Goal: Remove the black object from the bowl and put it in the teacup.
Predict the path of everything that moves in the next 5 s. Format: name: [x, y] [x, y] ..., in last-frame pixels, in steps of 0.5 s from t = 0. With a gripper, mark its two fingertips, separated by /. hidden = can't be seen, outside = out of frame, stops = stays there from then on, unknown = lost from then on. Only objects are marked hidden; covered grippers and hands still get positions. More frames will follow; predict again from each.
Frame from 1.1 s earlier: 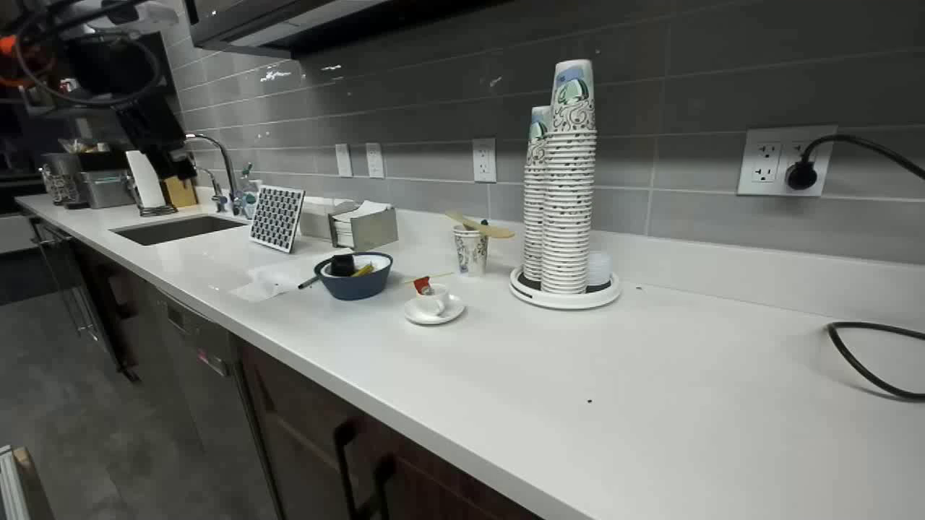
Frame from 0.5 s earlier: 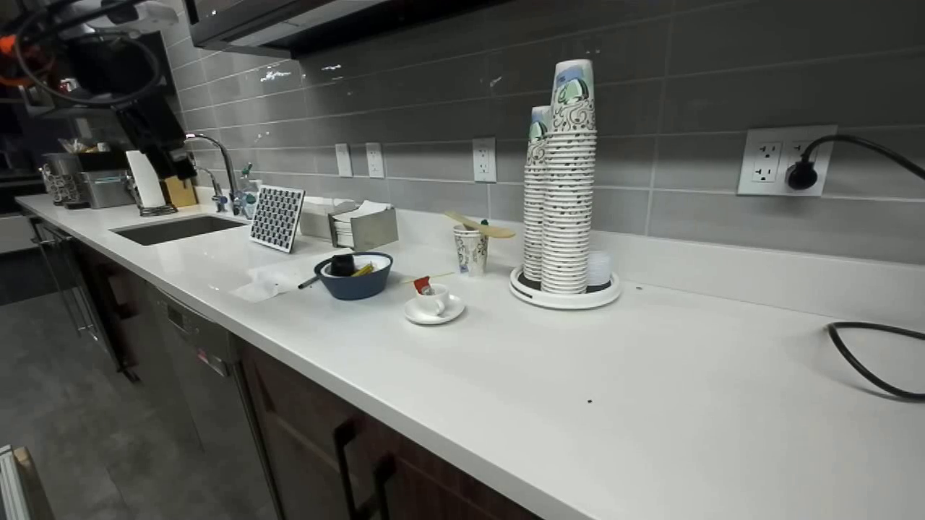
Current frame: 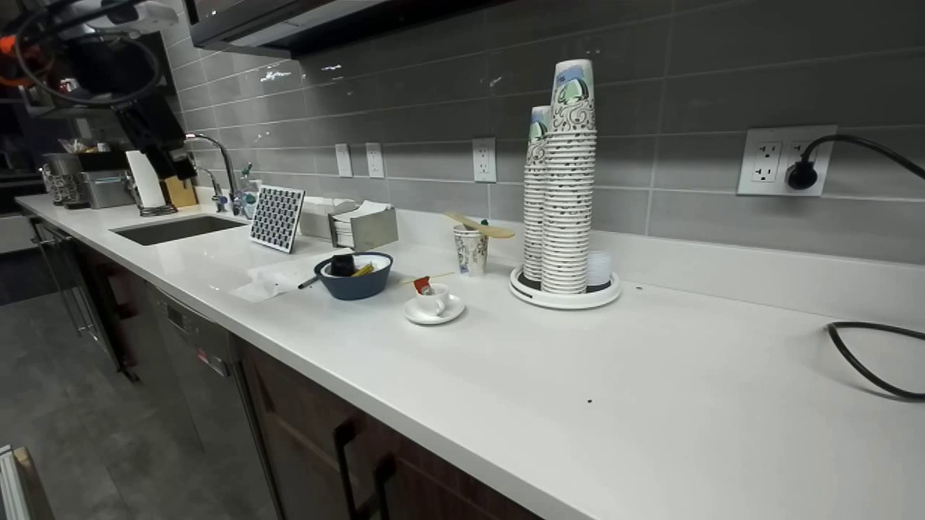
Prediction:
black crumpled object: [343, 269] [343, 269] [343, 269] [343, 269] [343, 269] [343, 269] [343, 269] [334, 258] [343, 224] [357, 228] [405, 241]
gripper: [190, 176]/[172, 176] [209, 171]/[195, 169] [278, 174]/[261, 172] [293, 187]/[271, 186] [320, 222]/[299, 215] [344, 260]/[325, 249] [349, 265]/[338, 259] [338, 256]/[334, 254] [348, 221]/[347, 219] [353, 224]/[352, 222] [408, 240]/[409, 237]

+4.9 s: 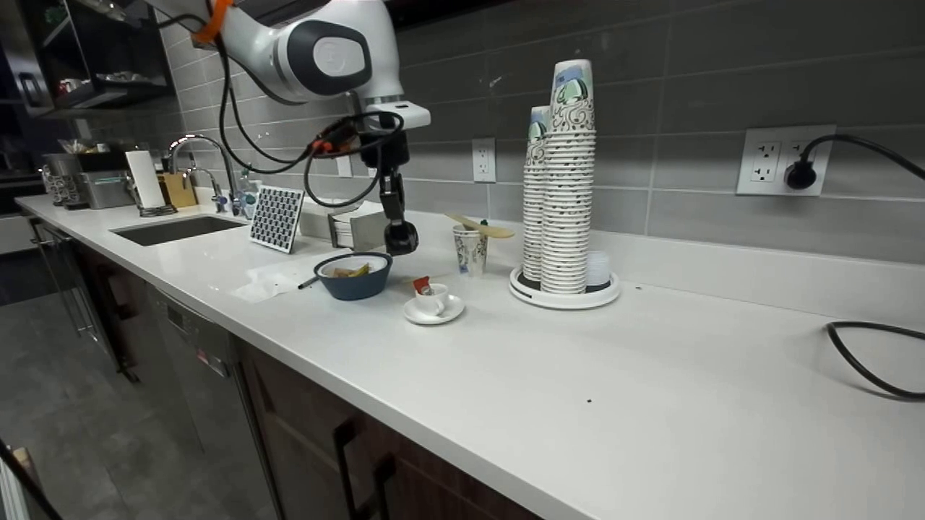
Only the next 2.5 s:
black crumpled object: [400, 238] [429, 257] [432, 275] stops
gripper: [402, 237]/[402, 234] [429, 255]/[432, 252] [430, 273]/[433, 270] [421, 279]/[434, 270] [399, 263]/[421, 250] [335, 258]/[349, 243]

